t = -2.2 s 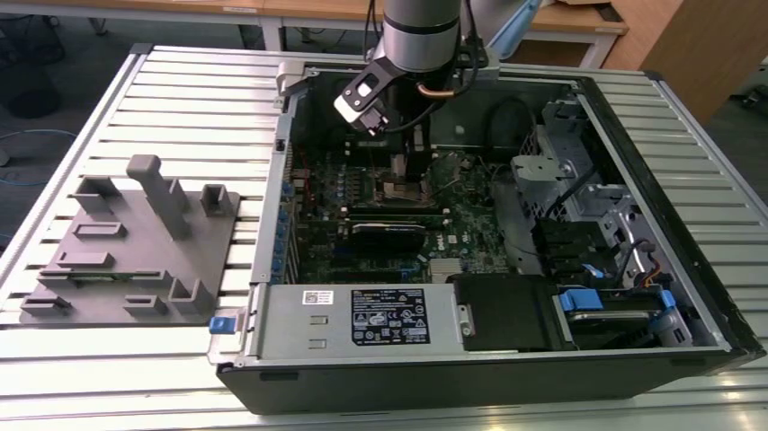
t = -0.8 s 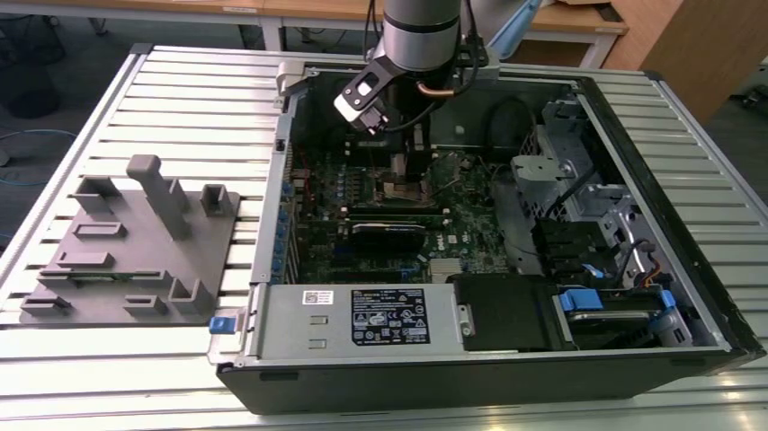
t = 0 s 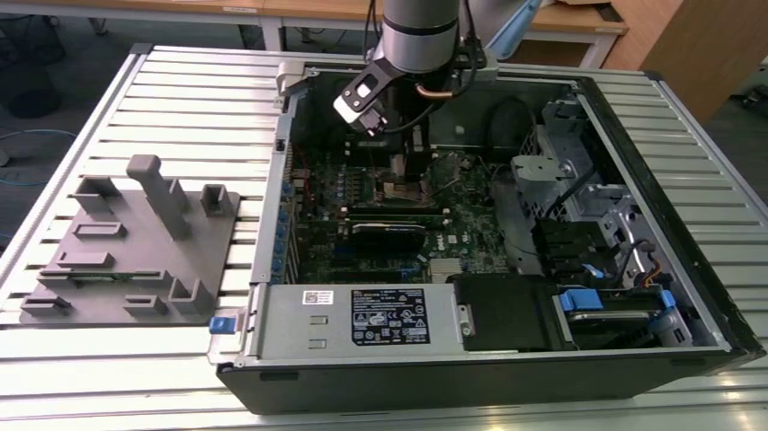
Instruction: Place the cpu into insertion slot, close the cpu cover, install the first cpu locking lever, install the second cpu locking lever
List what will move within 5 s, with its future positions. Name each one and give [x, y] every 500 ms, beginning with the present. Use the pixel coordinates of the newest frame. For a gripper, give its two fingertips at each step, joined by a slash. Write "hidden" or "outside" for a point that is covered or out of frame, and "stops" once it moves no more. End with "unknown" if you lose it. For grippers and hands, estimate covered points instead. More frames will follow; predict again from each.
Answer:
silver cpu chip: [404, 164] [404, 167] [403, 170] [402, 172] [402, 174] [401, 175] [401, 176] [400, 177] stops
gripper: [412, 189]/[409, 166] [412, 189]/[408, 167] [411, 192]/[408, 169] [410, 195]/[407, 173] [409, 197]/[406, 175] [409, 198]/[406, 175] [409, 198]/[405, 176] [408, 200]/[405, 178] stops

